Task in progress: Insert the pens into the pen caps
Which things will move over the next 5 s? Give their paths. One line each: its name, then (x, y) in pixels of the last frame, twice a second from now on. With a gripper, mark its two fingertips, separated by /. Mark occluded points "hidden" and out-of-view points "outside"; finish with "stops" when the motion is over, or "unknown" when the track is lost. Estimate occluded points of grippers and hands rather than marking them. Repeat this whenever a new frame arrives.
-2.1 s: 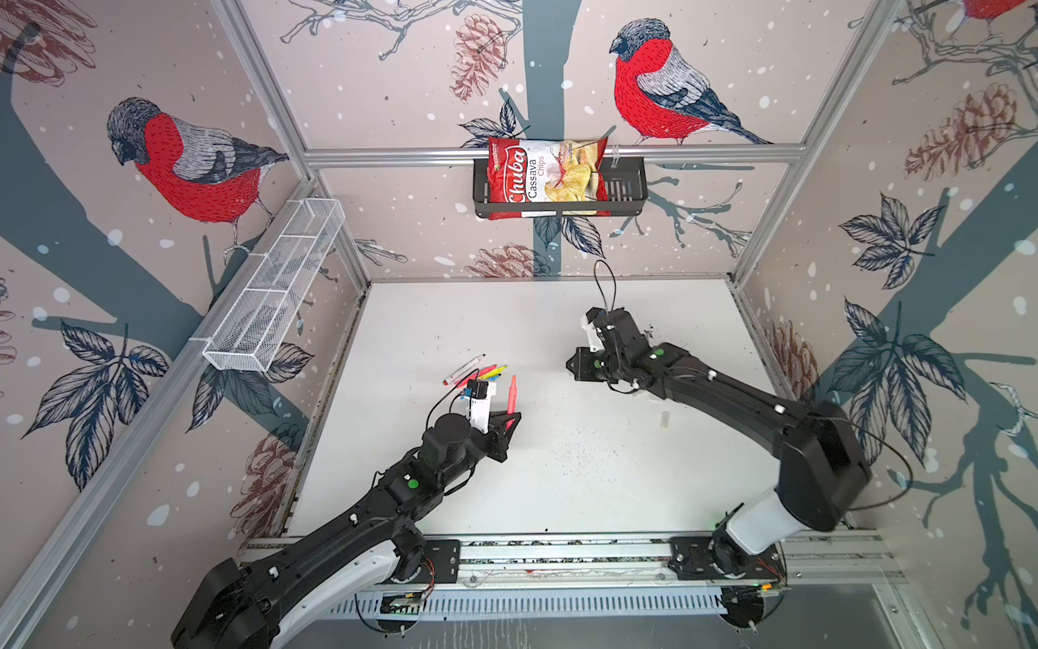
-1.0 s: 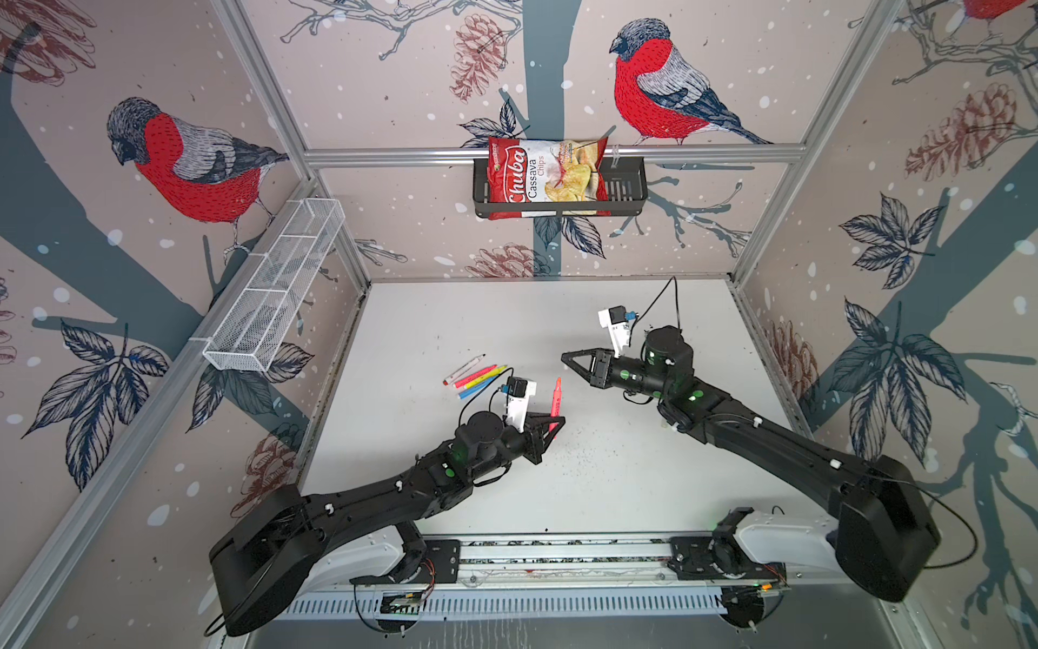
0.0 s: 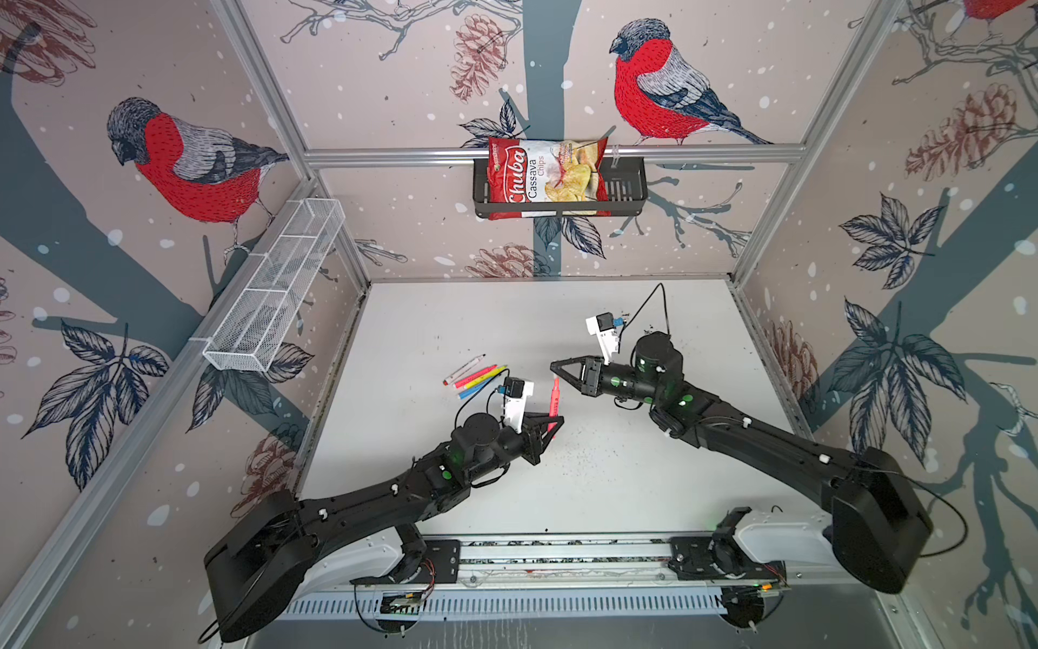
pink pen: (555, 402) (553, 404) (552, 405) (550, 406) (547, 406) (540, 400) (533, 394) (537, 397) (539, 400) stops
clear pen cap: (551, 365) (551, 370) (550, 374) (548, 376) (545, 376) (537, 373) (530, 369) (534, 372) (537, 373) hidden hidden
robot's left gripper: (559, 417)/(563, 420) (557, 417)/(561, 420) (558, 418)/(562, 421) (556, 418)/(560, 421) (554, 415)/(558, 417) (548, 406)/(552, 409) (542, 402)/(546, 405) (546, 408)/(550, 411) (548, 410)/(552, 413) stops
robot's right gripper: (552, 365)/(554, 365) (552, 372)/(554, 371) (551, 376)/(553, 375) (547, 379)/(549, 377) (542, 380)/(543, 378) (535, 403)/(536, 396) (547, 389)/(553, 378) (539, 362)/(548, 351) (521, 365)/(531, 355) (526, 366)/(527, 365) (526, 375)/(529, 372)

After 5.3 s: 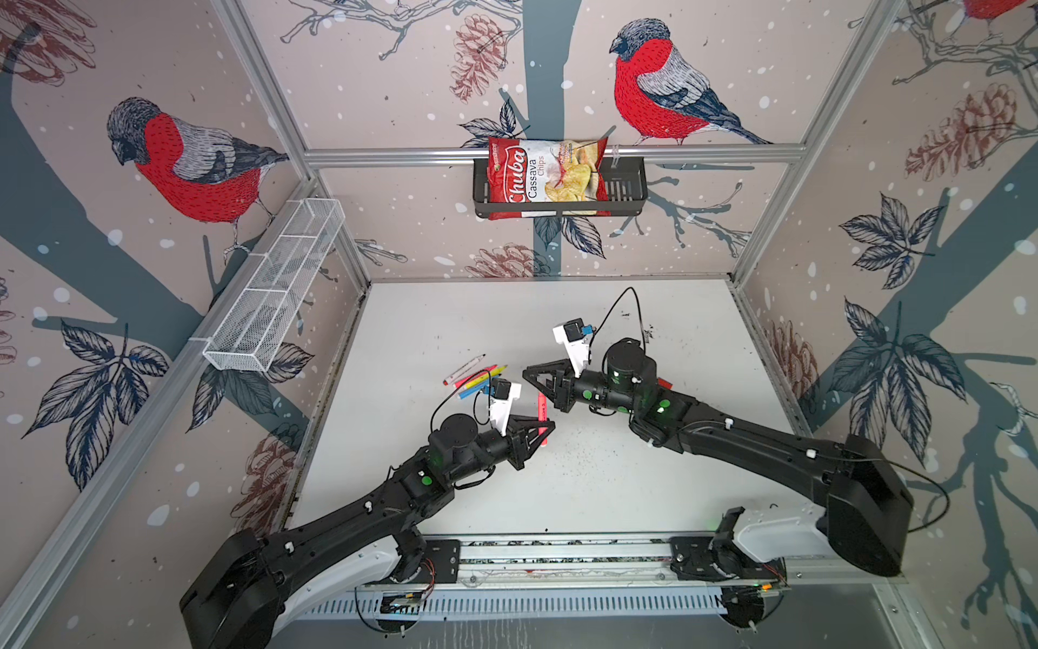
pink pen: (542, 409) (533, 397) (532, 393) (534, 392) (545, 387) (582, 366) (597, 346) (609, 333) stops
clear pen cap: hidden (525, 370) (527, 370) (530, 368) (543, 362) (579, 344) hidden hidden hidden hidden hidden
robot's left gripper: (549, 418)/(553, 421) (543, 404)/(547, 406) (541, 406)/(544, 408) (543, 403)/(547, 406) (544, 402)/(553, 407) (539, 402)/(552, 409) (536, 406)/(549, 415) (530, 409)/(544, 417) (530, 409)/(544, 419) (530, 409)/(545, 418) (515, 395)/(532, 401)
robot's right gripper: (523, 378)/(526, 375) (529, 390)/(543, 377) (541, 391)/(555, 379) (530, 396)/(538, 388) (535, 392)/(538, 389) (584, 360)/(590, 360) (598, 336)/(604, 336) (602, 328)/(608, 328) (609, 326)/(615, 325) stops

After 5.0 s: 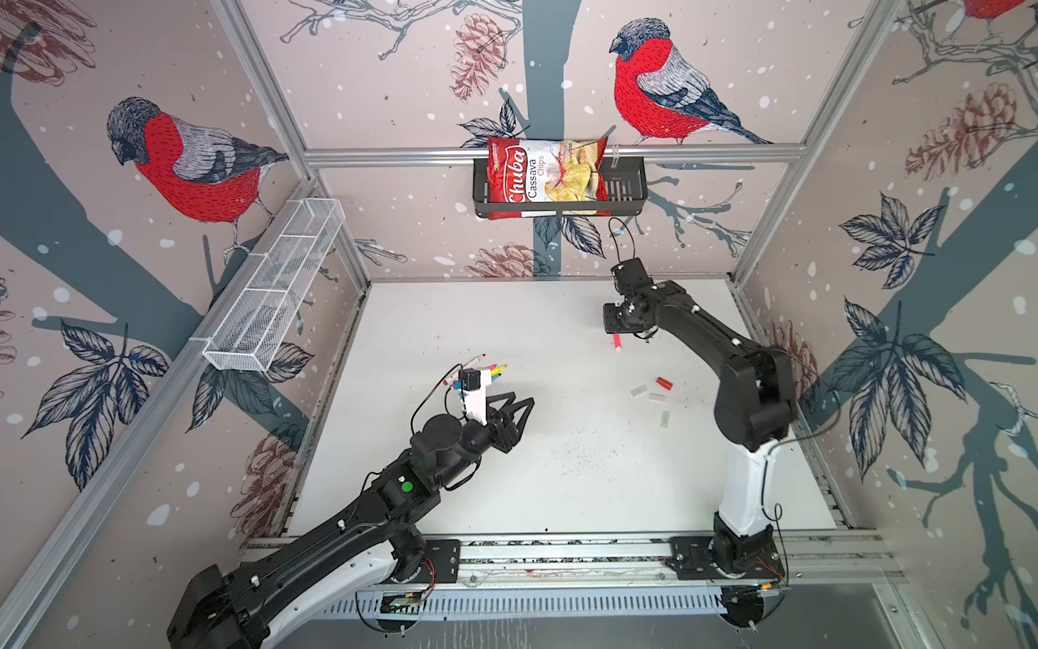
blue pen: (478, 388) (478, 388) (478, 388) (478, 388) (478, 388) (478, 388) (482, 389) (493, 387) (514, 393) (532, 394) (540, 393)
robot's left gripper: (515, 395)/(532, 401) (479, 385)/(499, 380) (461, 383)/(482, 377) (464, 387)/(484, 381) (461, 392)/(482, 387) (462, 390)/(481, 386) (467, 399)/(483, 396) (483, 402)/(493, 402) (500, 407)/(506, 408) (528, 407)/(533, 409) (533, 407)/(538, 409)
robot's right gripper: (606, 325)/(623, 324) (609, 332)/(628, 330) (632, 362)/(654, 355) (646, 367)/(681, 360) (669, 368)/(711, 370) (664, 375)/(706, 376) (663, 376)/(704, 376) (664, 375)/(705, 376) (666, 374)/(707, 375) (659, 375)/(699, 377) (623, 382)/(649, 385)

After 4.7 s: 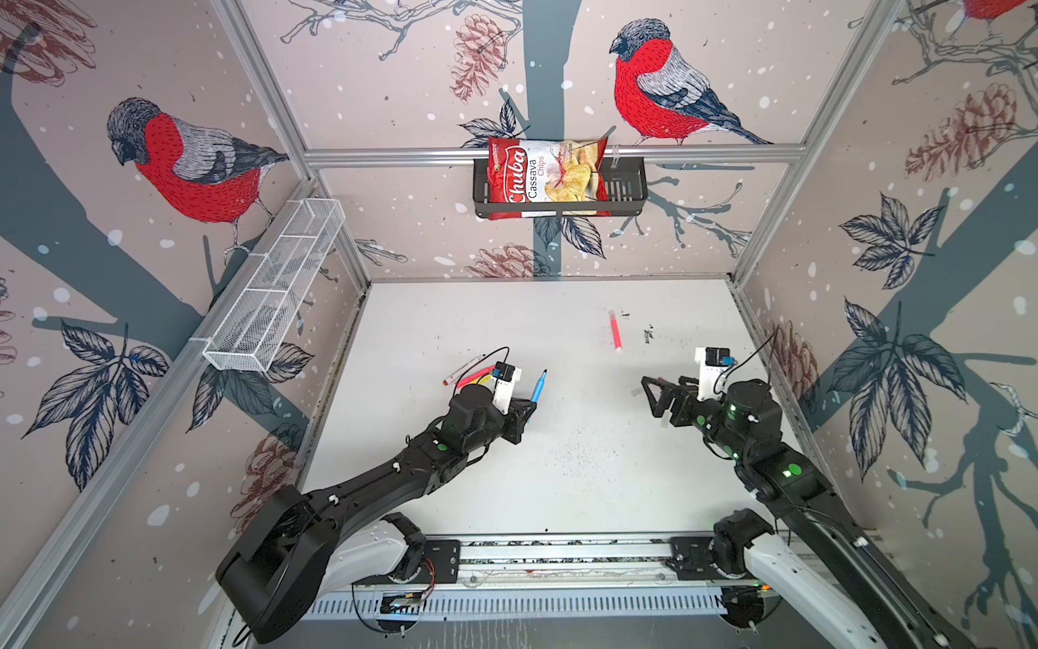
blue pen: (537, 391) (544, 394) (553, 398) (556, 403) (556, 404) (556, 404) (549, 401) (538, 401) (532, 404) (527, 406) (523, 406)
robot's left gripper: (531, 404)/(536, 406) (534, 410)/(539, 412) (545, 411)/(550, 414) (551, 416)/(556, 419) (552, 416)/(557, 419) (552, 413)/(561, 419) (551, 411)/(556, 414) (539, 412)/(544, 414) (536, 413)/(541, 416) (528, 417)/(533, 419) (525, 415)/(530, 418)
robot's right gripper: (644, 379)/(679, 379) (605, 384)/(627, 385) (566, 399)/(580, 394) (554, 401)/(561, 398) (555, 399)/(557, 398) (553, 401)/(556, 400) (551, 402)/(559, 399) (592, 368)/(617, 373) (633, 379)/(662, 397) (633, 388)/(661, 406) (616, 384)/(643, 398)

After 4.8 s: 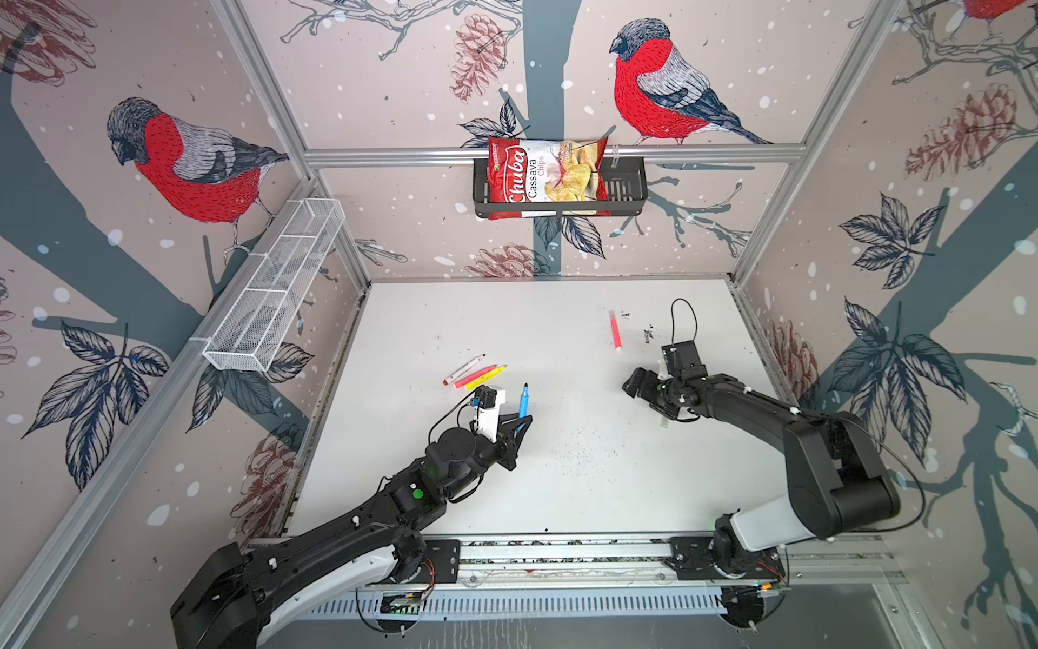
blue pen: (524, 406) (521, 406) (519, 406) (520, 405) (522, 404) (520, 404) (519, 405) (519, 406) (520, 406) (531, 408) (558, 414)
robot's left gripper: (525, 415)/(531, 418) (523, 415)/(528, 418) (521, 415)/(526, 417) (522, 415)/(527, 417) (524, 414)/(529, 416) (522, 413)/(527, 416) (521, 413)/(526, 416) (521, 415)/(526, 417) (522, 415)/(527, 418) (532, 419)/(537, 422) (560, 426)/(565, 429)
robot's right gripper: (624, 387)/(651, 403) (611, 377)/(639, 390) (594, 374)/(622, 383) (602, 378)/(631, 387) (603, 388)/(633, 396) (599, 393)/(628, 402) (610, 385)/(635, 391) (614, 392)/(630, 394) (618, 393)/(624, 394) (608, 366)/(613, 367) (609, 356)/(612, 355)

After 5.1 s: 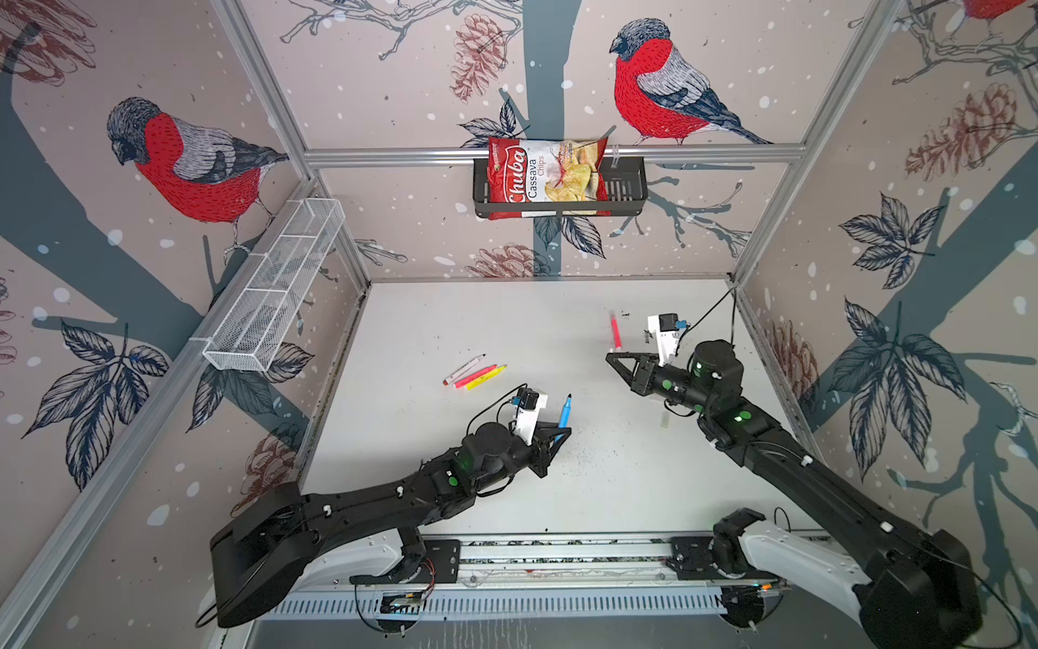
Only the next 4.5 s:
clear pen cap: (608, 355) (599, 362) (590, 369) (582, 373) (579, 375) (578, 378) (575, 382) (572, 384) (567, 383) (561, 380)
robot's right gripper: (608, 356)/(611, 356) (598, 366)/(600, 366) (589, 371)/(591, 370) (581, 376)/(583, 375) (578, 377)/(580, 376) (577, 380)/(579, 378) (574, 386)/(576, 385) (572, 390)/(574, 387) (567, 402)/(569, 394) (573, 384)/(581, 371)

